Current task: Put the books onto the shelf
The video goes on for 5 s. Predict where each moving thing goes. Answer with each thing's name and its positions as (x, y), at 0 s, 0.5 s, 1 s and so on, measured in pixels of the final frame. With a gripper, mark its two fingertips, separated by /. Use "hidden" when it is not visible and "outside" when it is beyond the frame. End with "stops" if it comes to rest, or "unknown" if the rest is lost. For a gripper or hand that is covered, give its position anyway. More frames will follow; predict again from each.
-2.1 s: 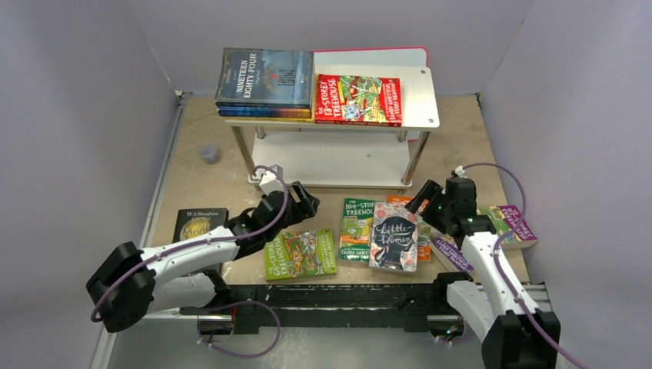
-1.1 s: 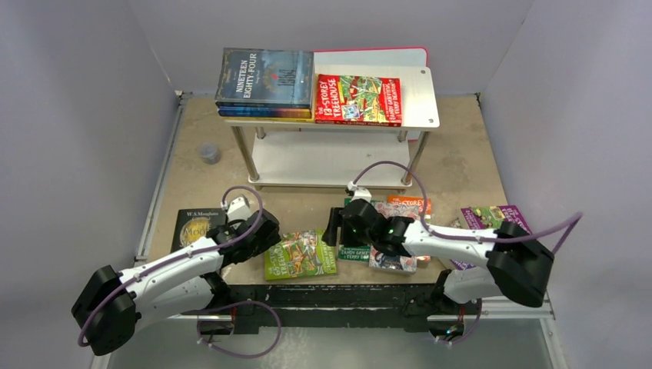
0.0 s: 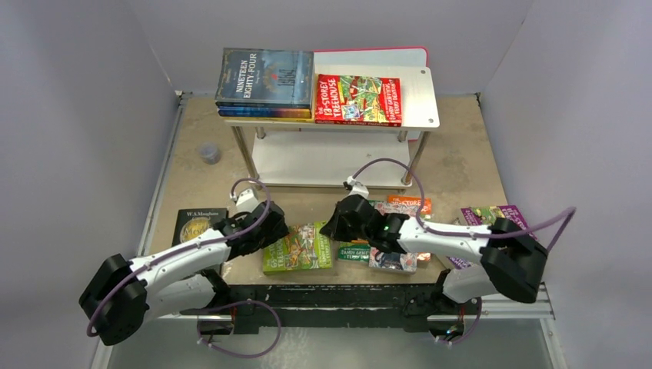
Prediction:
lime green 65-Storey Treehouse book: (296, 248) (315, 227) (318, 219) (316, 215) (314, 208) (312, 200) (310, 191) (313, 184) (310, 143) (308, 112) (304, 95)
robot's left gripper: (263, 238)/(284, 227) (260, 222)/(281, 209) (276, 239)/(289, 223) (284, 228)/(289, 212) (287, 213)/(288, 206) (287, 198)/(288, 193) (281, 173)/(283, 171) (284, 162)/(286, 163) (272, 119)/(271, 122) (269, 91)/(268, 90) (254, 84)/(251, 84)
robot's right gripper: (324, 231)/(325, 231) (344, 212)/(344, 212) (345, 212)/(345, 213) (341, 210)/(341, 210) (341, 215)/(341, 215) (335, 214)/(346, 225) (341, 214)/(347, 211) (341, 215)/(343, 206) (345, 190)/(342, 174) (342, 170)/(337, 155) (329, 144)/(328, 142)

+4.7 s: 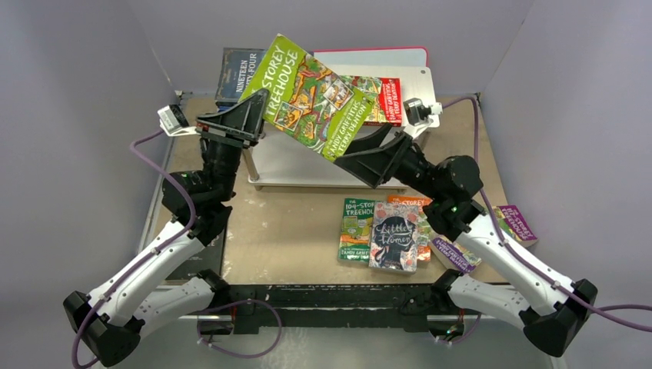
lime green 65-Storey Treehouse book: (308, 99) (301, 93) (303, 87) (317, 83) (336, 84) (354, 86) (368, 87) (368, 89) (368, 90) (367, 90) (362, 91)
robot's left gripper: (265, 88)/(263, 88) (253, 83)/(251, 83) (254, 86)/(252, 85) (238, 102)/(241, 96) (240, 114)/(250, 106) (249, 142)/(265, 137) (256, 161)/(274, 158) (251, 169)/(270, 166) stops
robot's right gripper: (336, 157)/(333, 147) (326, 135)/(325, 135) (324, 129)/(324, 130) (360, 92)/(361, 93) (407, 84)/(406, 87) (403, 96)/(402, 99) (399, 99)/(399, 102) (396, 97)/(398, 106) (406, 95)/(418, 105) (402, 88)/(416, 94) (399, 87)/(403, 89)

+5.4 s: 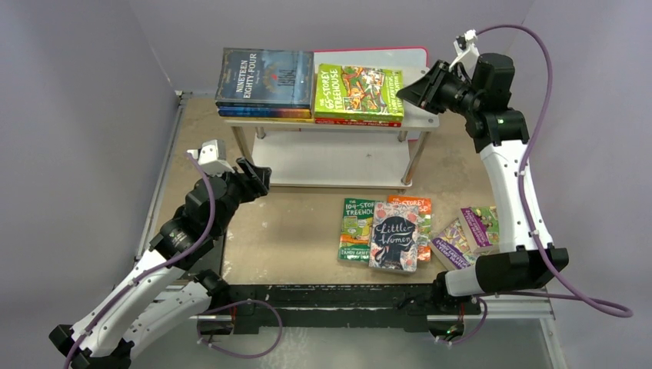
magenta 117-Storey Treehouse book: (499, 227) (499, 227) (499, 227) (499, 227) (499, 227) (499, 227) (499, 227) (496, 225) (485, 218) (469, 211) (441, 210)
robot's left gripper: (249, 172)/(268, 168) (249, 172)/(268, 168) (259, 176)/(278, 173) (288, 189)/(304, 189) (301, 193)/(316, 192) (300, 185)/(315, 184) stops
robot's right gripper: (398, 93)/(402, 95) (398, 92)/(408, 96) (428, 109)/(446, 116) (446, 170)/(465, 181) (450, 182)/(477, 197) (477, 210)/(491, 235) (486, 225)/(489, 252) (483, 227)/(485, 248) (487, 230)/(487, 231) (486, 207)/(486, 208) (478, 199)/(479, 200)

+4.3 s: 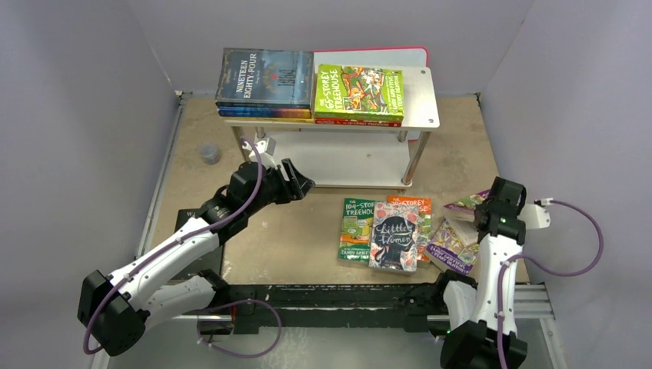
magenta 117-Storey Treehouse book: (478, 212) (451, 210) (424, 208) (400, 207) (394, 208) (392, 207) (387, 208) (374, 214) (384, 212) (401, 171) (413, 148)
robot's left gripper: (297, 185)/(313, 182) (298, 183)/(313, 180) (308, 188)/(321, 182) (339, 205)/(352, 196) (360, 219)/(369, 206) (376, 219)/(381, 203) (378, 210)/(380, 206) (362, 213)/(365, 211) (368, 210)/(370, 211) (382, 171)/(383, 173) (394, 153)/(395, 156)
robot's right gripper: (484, 215)/(484, 216) (486, 201)/(486, 201) (446, 202)/(446, 203) (417, 198)/(417, 198) (411, 199)/(411, 199) (408, 201)/(408, 201) (407, 203)/(408, 205) (405, 201)/(413, 213) (408, 184)/(418, 188) (406, 185)/(410, 174) (411, 179)/(410, 174)

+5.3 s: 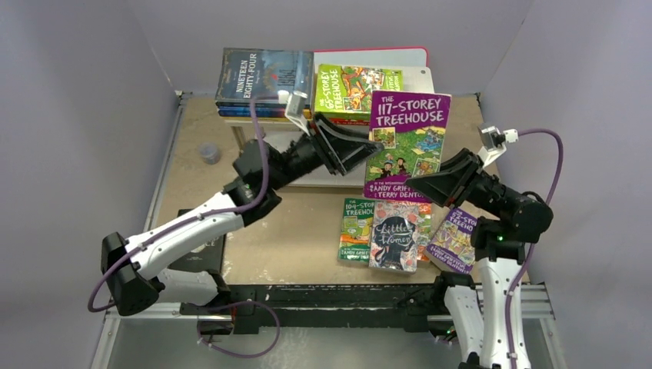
magenta 117-Storey Treehouse book: (406, 147) (386, 163) (374, 180) (362, 139) (350, 96) (347, 68) (346, 63) (343, 59) (356, 65) (358, 72) (358, 77)
robot's left gripper: (378, 137)/(382, 143) (358, 124)/(365, 136) (356, 163)/(358, 172) (350, 153)/(352, 158) (304, 96)/(307, 100) (313, 75)/(313, 77) (314, 72)/(315, 73) (309, 74)/(319, 68) (240, 97)/(263, 83) (242, 129)/(265, 124) (255, 164)/(278, 163)
robot's right gripper: (407, 177)/(407, 173) (398, 192)/(399, 185) (389, 208)/(389, 201) (390, 206)/(391, 183) (393, 158)/(394, 133) (401, 120)/(392, 103) (396, 95)/(388, 90) (383, 80)/(382, 81) (396, 73)/(396, 75) (395, 86)/(396, 90) (393, 87)/(394, 92)

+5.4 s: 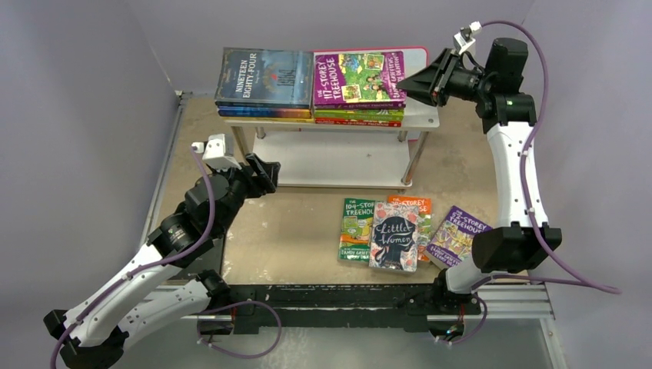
robot's right gripper: (399, 84)/(401, 88) (399, 87)/(401, 91) (402, 89)/(407, 96) (407, 83)/(415, 90) (406, 80)/(409, 82) (402, 80)/(407, 85) (402, 83)/(409, 89) (406, 86)/(408, 87) (404, 84)/(406, 85) (402, 88)/(409, 94) (403, 100)/(408, 104)

